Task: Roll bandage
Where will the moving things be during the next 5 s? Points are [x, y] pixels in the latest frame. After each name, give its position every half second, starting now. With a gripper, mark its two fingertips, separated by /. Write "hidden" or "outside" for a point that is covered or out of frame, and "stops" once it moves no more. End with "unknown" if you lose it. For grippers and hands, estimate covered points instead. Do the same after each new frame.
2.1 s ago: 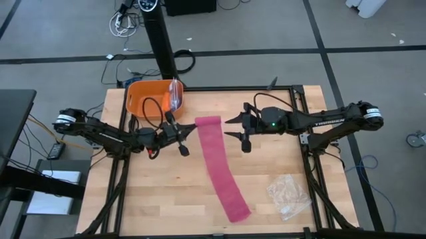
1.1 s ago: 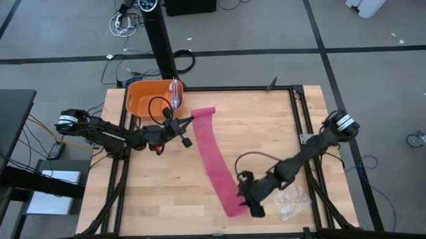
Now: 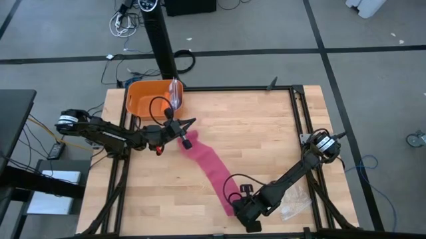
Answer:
robot's left gripper: [196, 119]/[196, 119] [192, 131]/[192, 131] [174, 141]/[176, 141] [171, 141]/[176, 143] [172, 139]/[176, 140] [173, 139]/[178, 140] [174, 135]/[177, 136] [176, 136]/[179, 137] [176, 137]/[181, 139] [176, 134]/[180, 135] [176, 130]/[177, 130]

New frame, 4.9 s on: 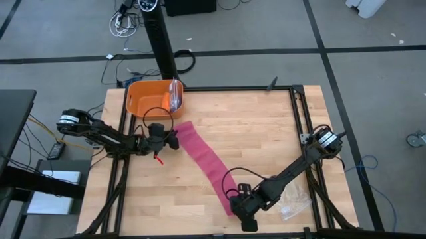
pink bandage: [210, 165] [210, 163] [214, 173] [215, 182] [214, 183] [214, 181] stops
robot's left gripper: [176, 131]/[177, 131] [180, 127]/[181, 127] [184, 142]/[184, 143] [182, 166]/[183, 167] [182, 165]/[182, 165] [181, 161]/[182, 162] [181, 160]/[181, 161] [181, 161]/[181, 162] [181, 160]/[181, 160] [181, 159]/[181, 159] [180, 163]/[181, 164]
robot's right gripper: [239, 217]/[238, 210] [237, 212]/[236, 205] [223, 173]/[226, 166] [205, 169]/[207, 161] [204, 172]/[205, 164] [201, 168]/[201, 161] [205, 174]/[206, 166] [201, 165]/[203, 157] [200, 165]/[201, 157] [199, 162]/[200, 154] [206, 168]/[207, 160]

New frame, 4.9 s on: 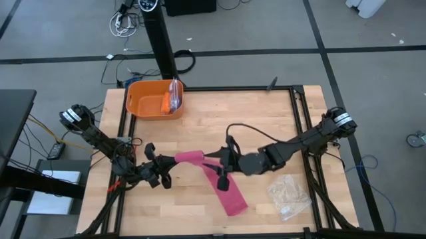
robot's left gripper: [180, 160]/[181, 160] [180, 169]/[180, 170] [181, 168]/[181, 168] [181, 168]/[181, 168] [180, 165]/[181, 165] [182, 162]/[182, 163] [181, 160]/[181, 161] [180, 155]/[182, 161] [180, 160]/[180, 168] [185, 165]/[185, 174] [185, 167]/[185, 176]
robot's right gripper: [203, 165]/[205, 157] [208, 178]/[210, 168] [204, 179]/[204, 168] [202, 176]/[203, 166] [202, 174]/[202, 164] [200, 165]/[201, 155] [197, 161]/[197, 160] [202, 156]/[202, 155] [209, 162]/[209, 161] [213, 170]/[213, 169] [212, 167]/[212, 167]

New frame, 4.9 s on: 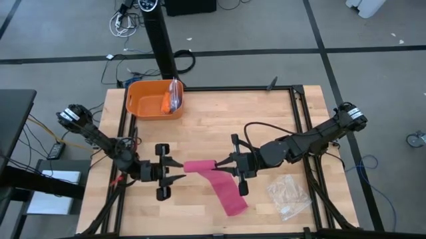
pink bandage: [218, 184] [218, 183] [218, 182] [218, 182] [218, 183] [219, 183] [218, 181] [217, 176] [215, 171] [213, 168] [210, 166]
robot's left gripper: [186, 167]/[186, 175] [185, 169]/[186, 178] [186, 164]/[189, 172] [184, 164]/[186, 172] [187, 163]/[189, 172] [192, 165]/[193, 170] [192, 160]/[193, 161] [189, 140]/[190, 141] [189, 135]/[190, 136] stops
robot's right gripper: [212, 168]/[212, 167] [212, 167]/[212, 166] [211, 165]/[211, 164] [212, 166]/[212, 166] [212, 166]/[212, 165] [211, 166]/[211, 165] [214, 161]/[214, 156] [229, 186]/[228, 174] [237, 220]/[235, 211] [236, 214]/[236, 213] [231, 209]/[231, 209]

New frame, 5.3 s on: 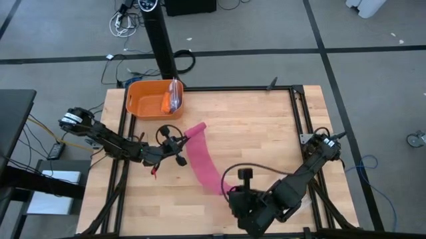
pink bandage: [206, 164] [206, 153] [205, 137] [204, 114] [202, 111] [202, 110] [201, 118] [200, 136] [202, 153] [206, 162] [206, 154]
robot's left gripper: [190, 136]/[190, 137] [184, 143]/[185, 144] [185, 146]/[185, 147] [190, 149]/[190, 150] [193, 164]/[193, 165] [190, 167]/[190, 168] [191, 182]/[191, 183] [190, 186]/[190, 187] [190, 185]/[190, 186] [189, 178]/[190, 179] [195, 159]/[195, 160]
robot's right gripper: [228, 192]/[228, 192] [221, 163]/[221, 163] [215, 116]/[215, 116] [211, 83]/[211, 83] [206, 60]/[206, 60] [207, 48]/[207, 48] [208, 50]/[208, 50] [202, 82]/[202, 82] [205, 109]/[205, 107] [219, 119]/[219, 110] [235, 150]/[234, 141]

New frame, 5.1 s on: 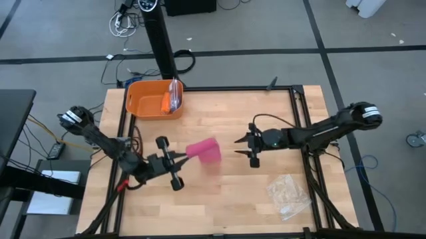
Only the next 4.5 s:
pink bandage: [206, 151] [205, 144] [205, 140] [203, 141] [201, 144] [200, 135] [208, 130] [216, 126] [217, 129] [218, 134]
robot's left gripper: [193, 153]/[194, 154] [194, 144]/[194, 145] [192, 139]/[192, 140] [186, 133]/[187, 134] [175, 130]/[175, 131] [172, 128]/[172, 129] [183, 138]/[183, 139] [204, 157]/[205, 158] [208, 167]/[208, 168] [207, 171]/[207, 173]
robot's right gripper: [235, 151]/[235, 143] [225, 153]/[224, 144] [217, 161]/[215, 154] [217, 169]/[216, 169] [224, 171]/[224, 170] [220, 148]/[220, 148] [222, 122]/[222, 122] [220, 95]/[220, 95] [219, 83]/[219, 83] [213, 101]/[215, 96]

